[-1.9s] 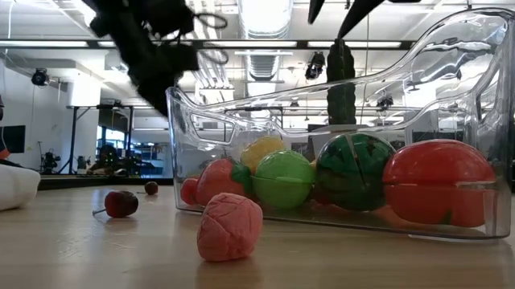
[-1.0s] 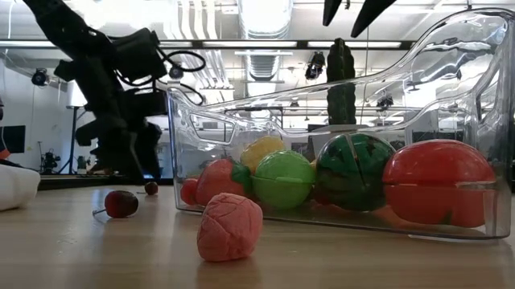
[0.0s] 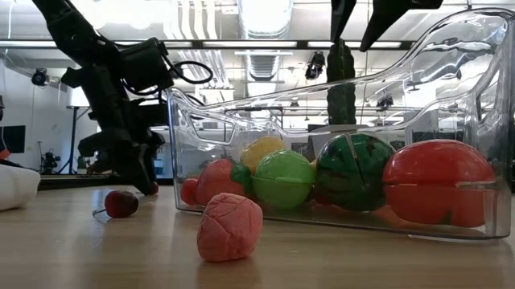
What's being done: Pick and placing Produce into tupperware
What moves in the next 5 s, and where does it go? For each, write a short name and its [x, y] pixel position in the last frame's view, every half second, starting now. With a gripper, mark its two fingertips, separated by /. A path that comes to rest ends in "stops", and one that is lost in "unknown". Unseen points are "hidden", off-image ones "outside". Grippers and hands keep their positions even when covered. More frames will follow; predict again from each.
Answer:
dark red cherry: [151, 188] hidden hidden [250, 45] hidden hidden hidden hidden hidden hidden hidden
robot's left gripper: [154, 190]/[151, 193] [167, 172]/[166, 172] [204, 54]/[203, 50] [267, 35]/[267, 28] [271, 84]/[285, 52] [198, 89]/[206, 72] [157, 102]/[160, 92] [142, 111]/[146, 102] stops
robot's right gripper: [335, 43]/[360, 51] [334, 42]/[361, 51] [358, 22]/[381, 33] [414, 11]/[433, 27] [410, 15]/[429, 30] [389, 77]/[414, 88] [343, 125]/[367, 135] [331, 164]/[356, 169] [324, 168]/[358, 173] [322, 179]/[356, 184] [325, 184]/[353, 188]

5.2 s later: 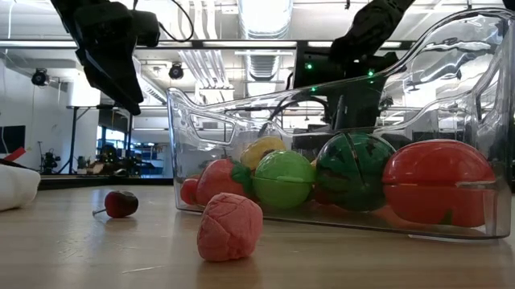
robot's left gripper: [139, 113]/[141, 103] [139, 113]/[141, 103] [139, 114]/[141, 104] [141, 114]/[145, 103] [117, 146]/[116, 133] [55, 107]/outside [6, 163]/outside outside outside outside outside
robot's right gripper: [328, 189]/[353, 191] [333, 189]/[348, 191] [325, 182]/[336, 183] [345, 43]/[354, 51] outside/[439, 30] [416, 17]/[434, 43] [433, 21]/[445, 43] [450, 24]/[458, 45] [463, 27]/[469, 46] [464, 32]/[469, 49] [461, 39]/[467, 53]

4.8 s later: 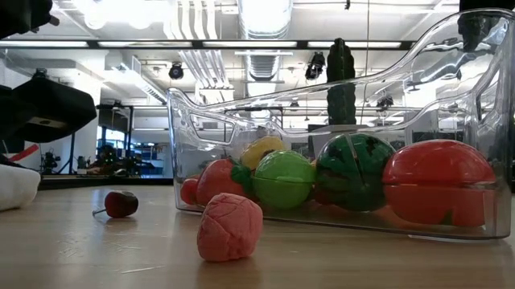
dark red cherry: hidden hidden hidden [189, 19] [225, 55] hidden hidden hidden hidden hidden hidden
robot's left gripper: outside outside [6, 118]/outside [190, 31]/[189, 26] [229, 73]/[235, 55] [156, 78]/[139, 49] [119, 148]/[86, 142] [129, 168]/[102, 172] [141, 179]/[119, 181] [136, 210]/[113, 213] [136, 210]/[113, 215]
robot's right gripper: [463, 35]/[469, 51] [460, 39]/[467, 53] [448, 28]/[459, 45] outside/[453, 24] [442, 0]/[452, 24] outside/[458, 21] [461, 0]/[464, 24] [467, 10]/[473, 32] [467, 9]/[473, 32] [461, 9]/[468, 31] [460, 9]/[468, 32]

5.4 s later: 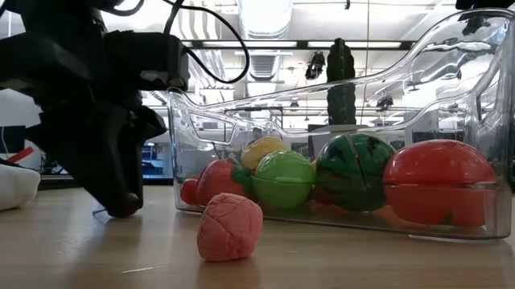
dark red cherry: [122, 204] [123, 204] [123, 204] [123, 204] [123, 204] [123, 204] [121, 202] [119, 193] [206, 10] hidden hidden
robot's left gripper: [136, 208]/[126, 211] [118, 100]/[118, 100] [128, 135]/[118, 132] [132, 163]/[108, 163] [132, 197]/[114, 204] [136, 210]/[119, 220] [133, 213]/[128, 216] [120, 189]/[118, 190] [182, 17]/[181, 14] [234, 68]/[239, 53] [200, 15]/outside
robot's right gripper: [460, 10]/[468, 33] [460, 10]/[469, 32] [459, 7]/[468, 31] [459, 10]/[468, 33] [459, 10]/[468, 33] [459, 10]/[468, 33] [459, 11]/[468, 33] [460, 12]/[468, 34] [463, 14]/[465, 35] [470, 9]/[475, 33] outside

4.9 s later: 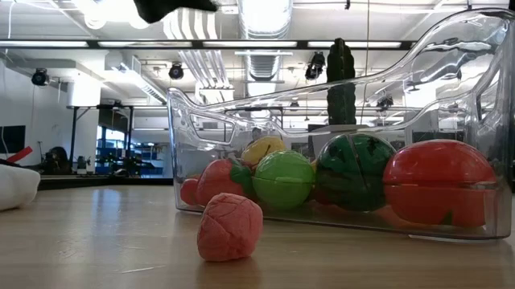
pink toy lychee: [230, 228] [230, 228] [230, 228] [230, 228] [230, 228] [230, 228] [230, 228] [230, 228] [230, 228] [231, 227] [274, 228]
robot's left gripper: [219, 5]/outside [156, 44]/[151, 27] [120, 82]/[97, 78] [94, 99]/[67, 98] [91, 100]/[65, 98] [94, 89]/[57, 72] [114, 99]/[63, 48] [231, 143]/[214, 83] [220, 168]/[199, 140] [185, 194]/[128, 185] [251, 207]/[240, 234]
robot's right gripper: outside outside outside outside/[350, 29] [192, 35]/[310, 79] outside outside outside outside outside outside

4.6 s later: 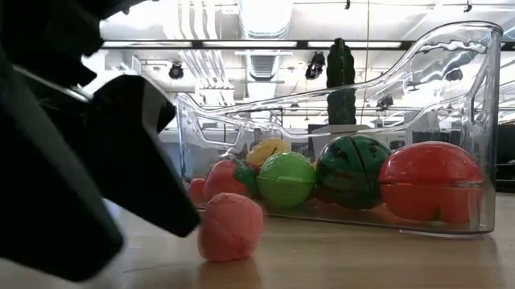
pink toy lychee: [231, 227] [285, 229] [285, 229] [285, 229] [285, 229] [285, 229] [288, 227] [279, 137] [277, 35] [299, 111] [295, 161]
robot's left gripper: [191, 218]/[127, 232] [250, 205]/[241, 233] [271, 192]/[285, 210] [274, 206]/[285, 226] [288, 220]/[308, 244] [289, 225]/[306, 248] [292, 234]/[299, 245] [297, 172]/[300, 172] [291, 21]/[292, 18] [305, 94]/[318, 85] [268, 72]/[286, 48]

